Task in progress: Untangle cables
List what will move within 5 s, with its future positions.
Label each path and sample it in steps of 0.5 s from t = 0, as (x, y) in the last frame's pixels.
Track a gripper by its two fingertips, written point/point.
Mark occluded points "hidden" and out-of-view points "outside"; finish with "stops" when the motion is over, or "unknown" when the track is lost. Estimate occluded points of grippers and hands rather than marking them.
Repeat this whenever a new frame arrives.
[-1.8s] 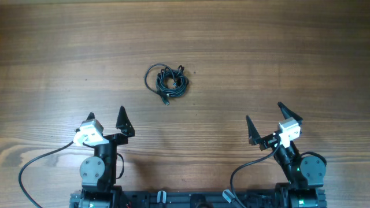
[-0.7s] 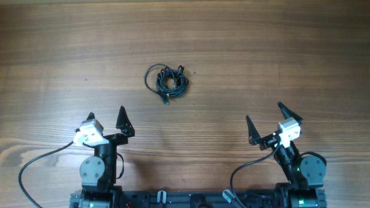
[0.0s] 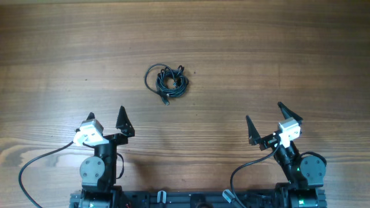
tangled black cables: (169, 83) (169, 83) (169, 83) (169, 83) (169, 83) (169, 83) (169, 83) (177, 81) (184, 74) (173, 71) (175, 75)
robot's left gripper: (93, 113)/(121, 107) (93, 113)/(122, 107) (102, 105)/(131, 104) (111, 77)/(141, 75) (130, 65)/(152, 61) (143, 87)/(154, 83) (145, 94)/(153, 89) (161, 88)/(161, 88) (170, 47)/(170, 47) stops
robot's right gripper: (247, 116)/(277, 103) (248, 115)/(276, 104) (243, 114)/(267, 103) (242, 92)/(266, 82) (233, 70)/(251, 65) (231, 69)/(247, 70) (231, 70)/(247, 72) (231, 71)/(247, 73) (229, 72)/(246, 75) (212, 80)/(227, 82) (186, 81)/(202, 80)

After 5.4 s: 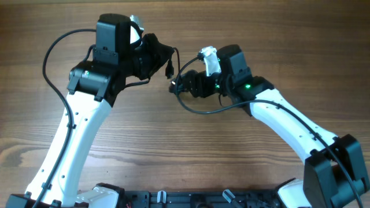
tangled black cables: (181, 79) (180, 82) (180, 86) (180, 89) (182, 92) (183, 94) stops
robot's left gripper: (172, 51)/(172, 50) (172, 51)/(172, 51) (171, 54)/(172, 54) (145, 88)/(171, 73) (161, 92)/(179, 86) (165, 92)/(183, 87) (165, 91)/(183, 86) (165, 90)/(183, 84) (155, 91)/(169, 88) (166, 95)/(174, 94) (174, 97)/(174, 97)
robot's right gripper: (183, 83)/(198, 77) (180, 88)/(182, 87) (180, 91)/(181, 91) (180, 99)/(180, 99) (186, 97)/(187, 97) (187, 99)/(187, 99) (187, 99)/(187, 99) (187, 98)/(187, 98) (186, 97)/(186, 97) (186, 97)/(186, 97) (194, 80)/(195, 80)

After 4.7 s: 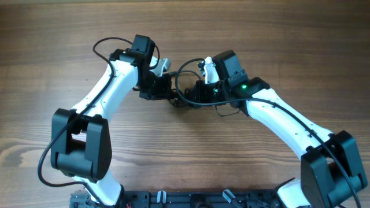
tangled black cables: (184, 94) (187, 92) (187, 94) (186, 99) (185, 103) (184, 103) (182, 89) (179, 69) (180, 53) (180, 37) (195, 32)
robot's left gripper: (171, 97)/(173, 97) (175, 97)/(175, 97) (167, 99)/(178, 97) (168, 98)/(177, 96) (170, 106)/(177, 103) (173, 109)/(173, 109) (178, 88)/(178, 87) (170, 79)/(170, 79) (173, 68)/(173, 68) (170, 44)/(170, 44) (189, 40)/(189, 39)
robot's right gripper: (186, 97)/(186, 97) (218, 63)/(218, 63) (236, 72)/(237, 73) (226, 74)/(229, 76) (225, 76)/(229, 78) (225, 76)/(229, 78) (220, 74)/(224, 76) (185, 75)/(192, 74) (203, 67)/(213, 71) (202, 70)/(213, 78) (191, 56)/(200, 64)

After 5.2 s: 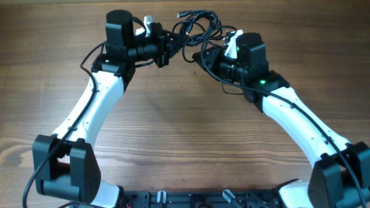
tangled black cables: (200, 31) (184, 46) (181, 57) (184, 73) (188, 79) (187, 80) (188, 80) (191, 79) stops
robot's left gripper: (189, 39)/(189, 39) (164, 31)/(164, 30) (158, 40)/(158, 39) (168, 53)/(168, 53) (178, 57)/(178, 57) (179, 58)/(179, 58) (178, 56)/(178, 55) (181, 69)/(186, 69) (174, 72)/(181, 72) (183, 82)/(188, 84) (186, 81)/(186, 81)
robot's right gripper: (194, 57)/(199, 61) (220, 80)/(220, 80) (226, 85)/(228, 85) (216, 69)/(232, 69) (172, 82)/(183, 70) (179, 72)/(186, 67) (184, 68)/(185, 67) (189, 69)/(191, 69) (188, 71)/(190, 70) (189, 71)/(190, 71) (195, 76)/(197, 76)

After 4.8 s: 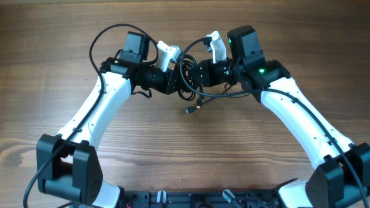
tangled black cables: (192, 82) (192, 75) (190, 74) (188, 68) (189, 66) (190, 69) (190, 74) (190, 79) (185, 77) (179, 72) (173, 67)
robot's left gripper: (186, 84)/(186, 84) (179, 66)/(179, 66) (135, 64)/(135, 64) (140, 99)/(148, 94) (145, 82)/(162, 77) (163, 64)/(179, 64) (172, 68)/(187, 69) (182, 69)/(183, 69) (163, 59)/(163, 59) (151, 59)/(152, 59) (156, 59)/(157, 58)
robot's right gripper: (190, 73)/(191, 73) (201, 75)/(203, 75) (208, 74)/(210, 74) (202, 53)/(204, 53) (202, 55)/(203, 56) (201, 67)/(202, 67) (199, 70)/(200, 70) (199, 72)/(199, 72) (215, 74)/(219, 75) (194, 62)/(203, 63) (171, 60)/(176, 62)

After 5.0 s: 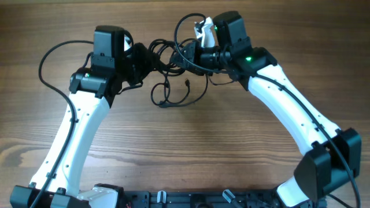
tangled black cables: (173, 67) (174, 67) (174, 67) (171, 67) (167, 65) (170, 66) (185, 55) (182, 62) (180, 67) stops
robot's left gripper: (156, 59)/(157, 58) (161, 57)/(161, 57) (163, 57)/(163, 57) (162, 54)/(163, 54) (153, 57)/(153, 56) (147, 63)/(148, 63) (150, 64)/(150, 63) (135, 64)/(136, 64) (164, 56)/(164, 55) (162, 58)/(163, 58) (161, 59)/(161, 59)
robot's right gripper: (171, 60)/(176, 62) (165, 56)/(171, 60) (164, 61)/(172, 65) (166, 59)/(167, 59) (181, 46)/(181, 46) (230, 23)/(230, 23) (289, 16)/(289, 16) (323, 30)/(324, 32) (224, 42)/(230, 44) (183, 72)/(191, 68) (183, 75)/(184, 75)

